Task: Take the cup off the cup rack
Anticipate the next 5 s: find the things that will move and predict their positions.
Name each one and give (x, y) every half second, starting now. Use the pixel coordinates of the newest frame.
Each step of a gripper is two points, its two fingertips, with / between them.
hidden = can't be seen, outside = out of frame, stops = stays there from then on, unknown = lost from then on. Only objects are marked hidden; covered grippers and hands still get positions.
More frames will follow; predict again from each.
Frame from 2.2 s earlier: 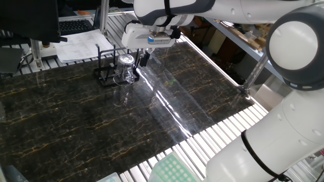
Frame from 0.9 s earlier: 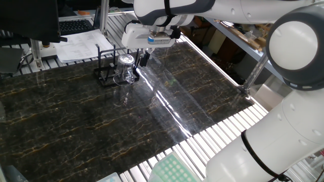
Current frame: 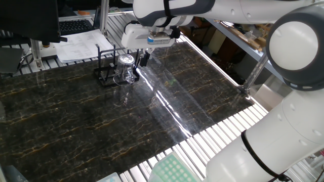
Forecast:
gripper: (142, 66)/(145, 66) (142, 67)/(145, 67) (142, 68)/(145, 67) (140, 69)/(143, 69) (141, 71)/(144, 70) (141, 70)/(144, 70) (141, 71)/(144, 70) (141, 71)/(144, 71) (141, 72)/(144, 72) stops

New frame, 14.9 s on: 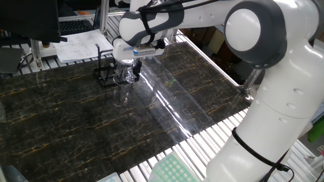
gripper: (135, 73)/(138, 73) (135, 74)/(138, 74) (135, 75)/(138, 75) (134, 75)/(137, 75) (134, 74)/(137, 74) (132, 74)/(135, 73) (130, 72)/(133, 72) (129, 72)/(133, 71) (125, 73)/(136, 70) (120, 74)/(139, 69) (120, 74)/(139, 70)

